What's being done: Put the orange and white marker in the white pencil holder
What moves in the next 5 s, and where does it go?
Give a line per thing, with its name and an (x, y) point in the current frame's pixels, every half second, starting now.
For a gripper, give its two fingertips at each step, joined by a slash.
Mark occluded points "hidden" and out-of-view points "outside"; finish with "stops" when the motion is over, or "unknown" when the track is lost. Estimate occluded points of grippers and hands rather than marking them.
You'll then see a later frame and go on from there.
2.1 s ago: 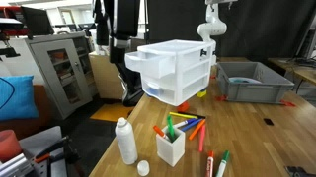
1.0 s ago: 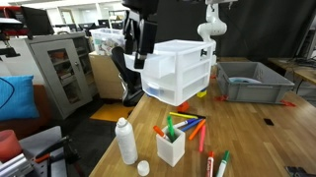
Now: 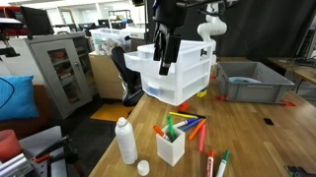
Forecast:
black two-finger gripper: (157, 60)/(163, 74) (177, 71)/(182, 84) (193, 94)/(194, 106) (193, 104)/(194, 116) (192, 113)/(195, 123) (201, 132)/(206, 141) (197, 145)/(201, 155) (188, 148)/(192, 158) (193, 154)/(197, 165) (198, 156)/(201, 166) (205, 156)/(209, 163)

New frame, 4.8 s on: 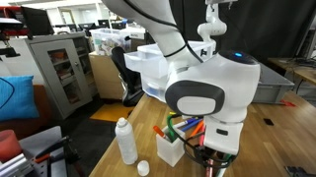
orange and white marker: (210, 166) (222, 168) (216, 140) (209, 109) (201, 82) (184, 76) hidden hidden hidden hidden hidden
green and white marker: (224, 166) (236, 168) (245, 156) (255, 143) (263, 131) (267, 123) stops
black two-finger gripper: (201, 155)/(205, 165) (211, 156)/(215, 160) (207, 130)/(211, 133) (203, 103)/(207, 105) (196, 77)/(200, 79) (176, 72)/(180, 73) (161, 78)/(165, 80) (149, 89)/(153, 90) (148, 105)/(152, 106) (154, 118)/(158, 120) (160, 128)/(165, 130)

